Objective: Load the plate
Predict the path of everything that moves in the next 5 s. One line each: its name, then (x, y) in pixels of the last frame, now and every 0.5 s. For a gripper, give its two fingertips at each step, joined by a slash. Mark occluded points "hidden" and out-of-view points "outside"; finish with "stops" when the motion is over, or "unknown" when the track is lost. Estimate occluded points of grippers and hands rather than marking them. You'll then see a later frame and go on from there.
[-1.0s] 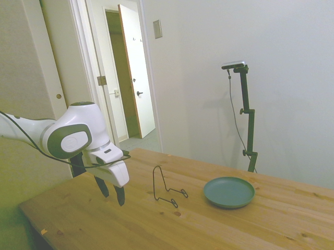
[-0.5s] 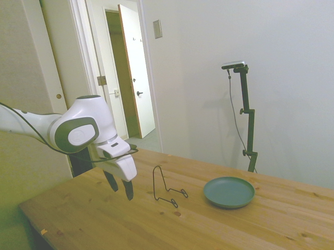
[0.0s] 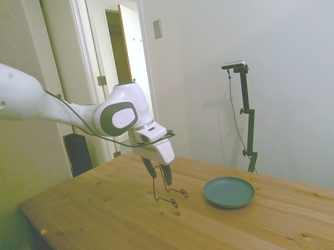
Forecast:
gripper: (168, 182)/(155, 176) (196, 178)/(183, 173) (193, 175)/(180, 170) (202, 176)/(191, 172) (214, 176)/(203, 175) (214, 181)/(203, 179) (215, 185)/(204, 183) (214, 186)/(204, 184) (211, 187)/(206, 186) (210, 186)/(209, 186) (210, 184)/(210, 184)

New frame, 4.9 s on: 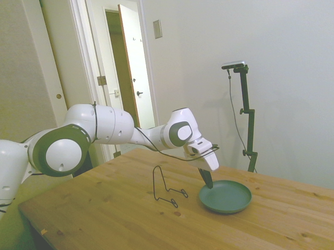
teal round plate: (225, 197) (221, 190) (213, 176) (202, 156) (187, 151) (177, 150) (173, 156) (165, 163) (161, 169) (162, 172) (164, 176)
gripper: (210, 184)/(210, 184) (208, 175)/(208, 175) (202, 155)/(202, 155) (193, 136)/(193, 136) (178, 121)/(178, 121) (173, 124)/(173, 124) (169, 131)/(169, 131) (161, 138)/(161, 138) (156, 146)/(156, 146) (157, 148)/(157, 148) (159, 150)/(157, 147)

